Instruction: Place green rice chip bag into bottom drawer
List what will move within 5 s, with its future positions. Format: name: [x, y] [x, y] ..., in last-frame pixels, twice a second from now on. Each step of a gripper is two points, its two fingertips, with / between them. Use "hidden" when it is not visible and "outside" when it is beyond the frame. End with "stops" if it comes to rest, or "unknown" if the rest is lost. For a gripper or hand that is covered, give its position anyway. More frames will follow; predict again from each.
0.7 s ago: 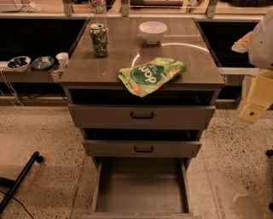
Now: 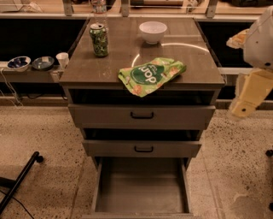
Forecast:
green rice chip bag: [150, 76] [150, 76] [150, 76] [150, 76] [150, 76] [150, 75] [149, 74] [149, 71] [149, 71] [150, 82] [150, 100]
robot gripper with yellow fingers: [227, 43]/[229, 117] [206, 46]/[210, 119] [185, 49]/[190, 121] [173, 50]/[176, 119] [161, 51]/[161, 116] [150, 55]/[150, 109] [142, 66]/[143, 94] [142, 66]/[143, 90] [142, 67]/[143, 90] [144, 82]/[148, 97] [150, 96]/[152, 111]

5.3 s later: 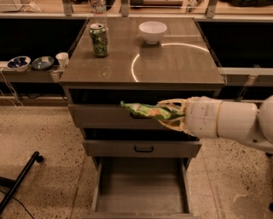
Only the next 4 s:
green rice chip bag: [154, 112] [153, 117] [153, 134] [153, 157] [154, 180] [145, 181] [137, 183] [132, 185] [135, 189]
robot gripper with yellow fingers: [156, 104]/[157, 119] [156, 110]/[157, 124] [155, 126]/[156, 139] [155, 149]/[155, 160] [154, 171]/[154, 180] [147, 173]/[146, 182] [139, 175]/[138, 184] [135, 177]/[133, 187] [138, 178]/[134, 192]

